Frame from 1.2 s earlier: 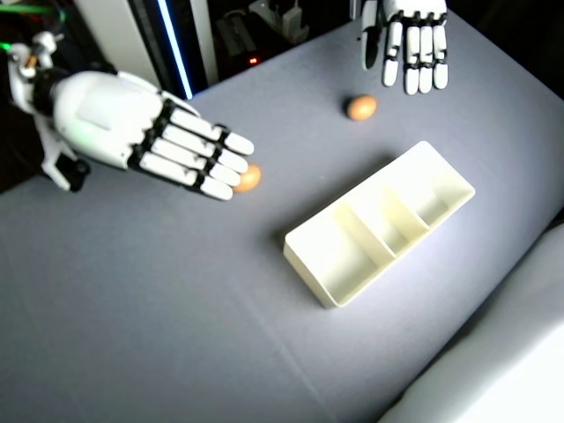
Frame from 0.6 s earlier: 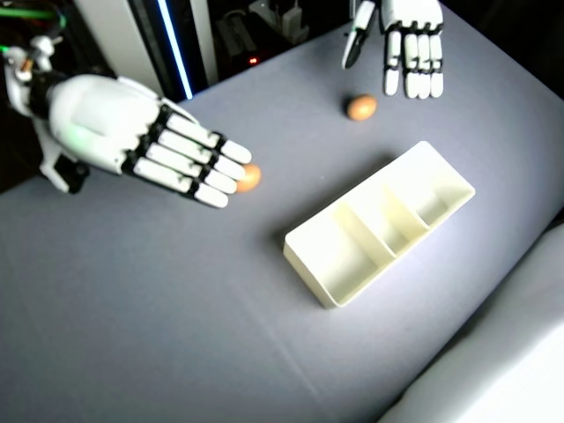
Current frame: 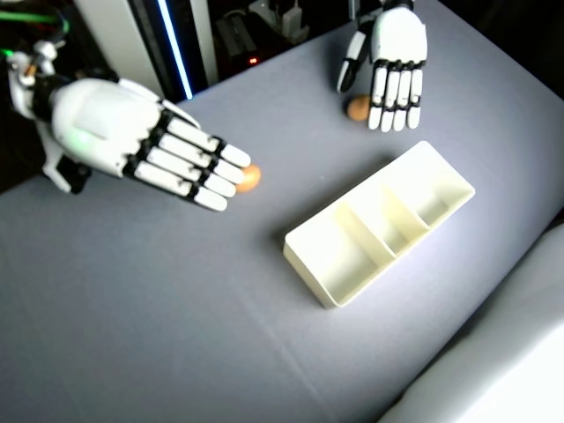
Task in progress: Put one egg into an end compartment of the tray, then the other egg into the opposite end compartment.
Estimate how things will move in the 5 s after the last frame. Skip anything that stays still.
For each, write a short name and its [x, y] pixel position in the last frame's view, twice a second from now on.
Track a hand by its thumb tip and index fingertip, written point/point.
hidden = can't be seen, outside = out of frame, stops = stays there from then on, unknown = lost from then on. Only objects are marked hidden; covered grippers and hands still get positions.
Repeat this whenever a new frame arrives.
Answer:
brown egg: [361, 108] [367, 105] [387, 93] [418, 120] [437, 173] [438, 193] [434, 192] stops
brown egg: [245, 178] [245, 178] [245, 178] [245, 178] [245, 178] [245, 178] [245, 178] [244, 175] [255, 157] hidden [352, 257]
left robot hand: [203, 132]/[248, 162] [203, 132]/[248, 162] [202, 133]/[247, 163] [202, 134]/[246, 165] [202, 134]/[247, 164] [209, 142]/[255, 167] [220, 155]/[268, 174] [229, 166]/[264, 184] [241, 151]/[273, 172] [294, 166]/[331, 183] [327, 214]/[380, 231]
right robot hand: [341, 89]/[373, 127] [352, 100]/[372, 128] [372, 91]/[394, 114] [399, 119]/[427, 141] [400, 147]/[449, 181] [394, 126]/[445, 157] [394, 82]/[434, 97] [395, 64]/[429, 72] [395, 61]/[428, 72] [395, 63]/[427, 77] [397, 62]/[431, 77]

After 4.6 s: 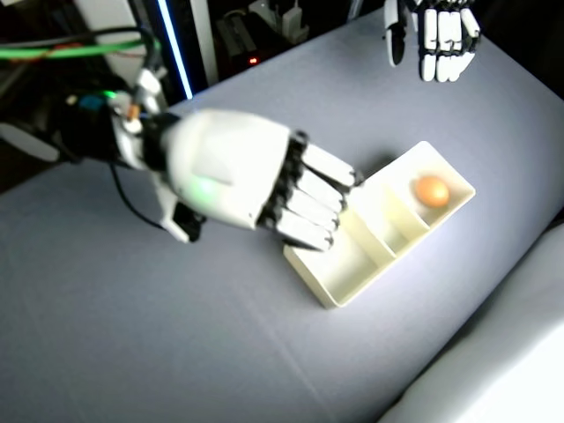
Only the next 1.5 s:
brown egg: hidden [348, 258] [316, 261] [316, 265]
left robot hand: [316, 174]/[353, 189] [327, 213]/[389, 231] [283, 91]/[387, 111] [172, 22]/[244, 15]
right robot hand: [395, 64]/[427, 79] [398, 61]/[433, 74] [401, 49]/[449, 53] [405, 26]/[480, 4]

